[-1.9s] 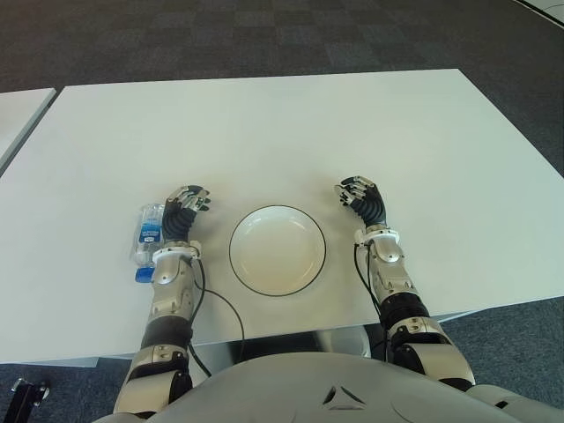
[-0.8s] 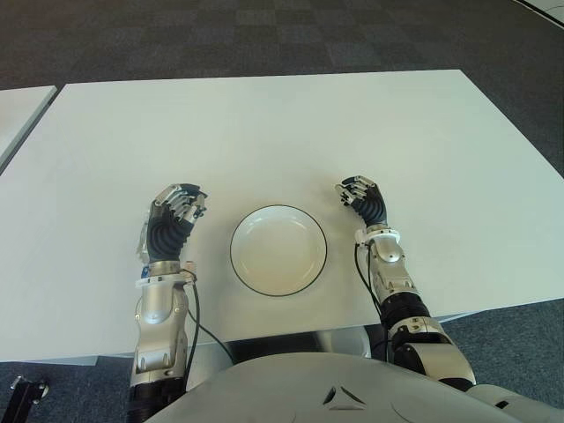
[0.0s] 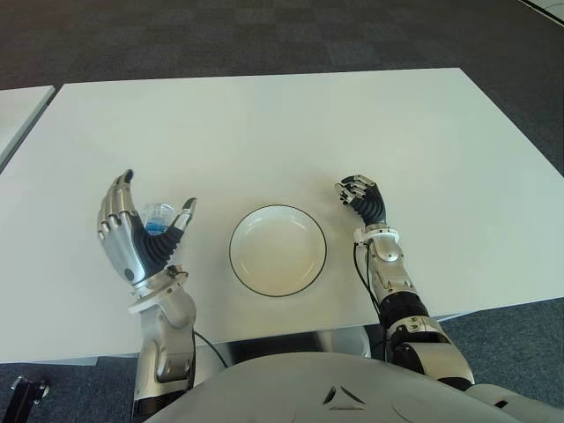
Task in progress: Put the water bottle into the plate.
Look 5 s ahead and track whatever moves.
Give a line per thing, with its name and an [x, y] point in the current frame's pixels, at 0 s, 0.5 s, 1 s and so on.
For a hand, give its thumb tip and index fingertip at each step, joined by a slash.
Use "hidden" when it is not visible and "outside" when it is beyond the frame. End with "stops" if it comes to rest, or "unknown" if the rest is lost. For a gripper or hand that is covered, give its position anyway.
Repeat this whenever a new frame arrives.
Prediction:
clear water bottle with blue label: [150, 240] [152, 236] [150, 220] [153, 218] [163, 216] [169, 216] [175, 218] [177, 219] [179, 218] [187, 218] [202, 219]
left robot hand: [194, 199]/[130, 171] [179, 200]/[110, 186] [179, 201]/[124, 192] [196, 213]/[145, 199] [200, 213]/[151, 197] [203, 214]/[159, 203] [205, 220]/[165, 206] [206, 221]/[168, 207] [208, 221]/[169, 206] [217, 222]/[180, 206] [231, 226]/[199, 207]

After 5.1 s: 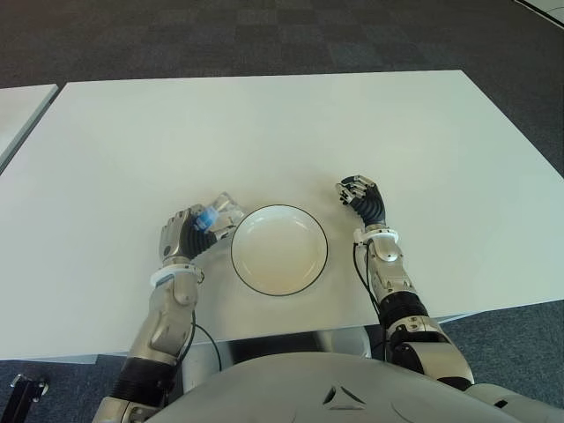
clear water bottle with blue label: [206, 219] [219, 197] [231, 187] [258, 184] [280, 204] [289, 224] [290, 234] [285, 237] [284, 240] [283, 242] [282, 246]
left robot hand: [234, 227]/[204, 207] [248, 207]/[216, 182] [261, 201]/[228, 167] [286, 203]/[263, 162] [304, 226]/[291, 183] [310, 248]/[301, 206] [306, 259]/[297, 215] [299, 262]/[293, 220] [299, 265]/[292, 222] [297, 269]/[293, 224] [296, 273]/[298, 226]

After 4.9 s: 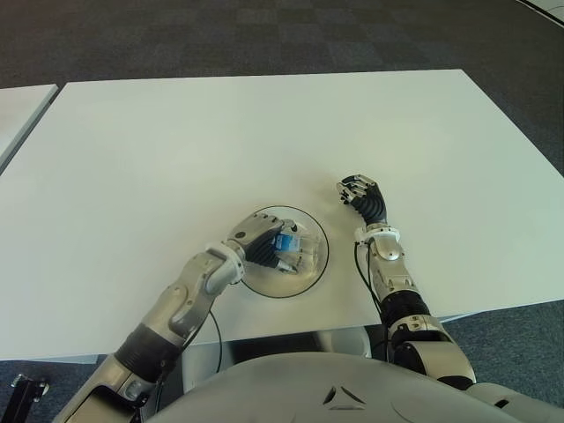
clear water bottle with blue label: [282, 244] [283, 251] [281, 248] [280, 245] [279, 242] [279, 243] [279, 245] [279, 245] [278, 244] [278, 239] [278, 230]
left robot hand: [296, 271]/[296, 226] [295, 281]/[307, 225] [297, 276]/[305, 219] [299, 272]/[303, 214] [300, 267]/[300, 209] [299, 265]/[299, 208] [299, 260]/[296, 203] [300, 258]/[298, 201] [301, 259]/[302, 204] [298, 254]/[298, 200] [297, 235]/[283, 180]

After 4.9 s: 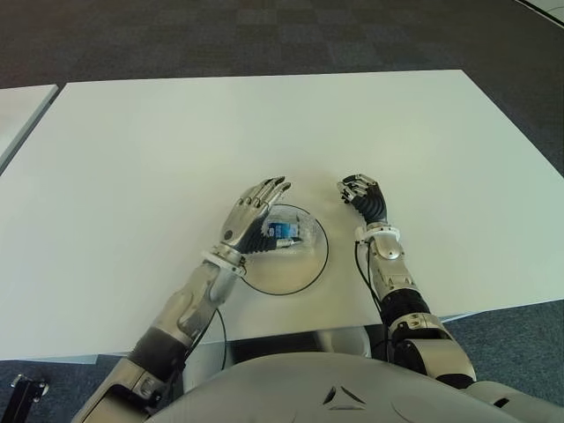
left robot hand: [301, 241]/[290, 184] [277, 215]/[253, 165] [253, 189]/[216, 146] [221, 193]/[185, 155] [192, 197]/[153, 174] [195, 199]/[168, 184] [199, 201]/[183, 193] [209, 203]/[199, 197] [216, 206]/[207, 198] stops

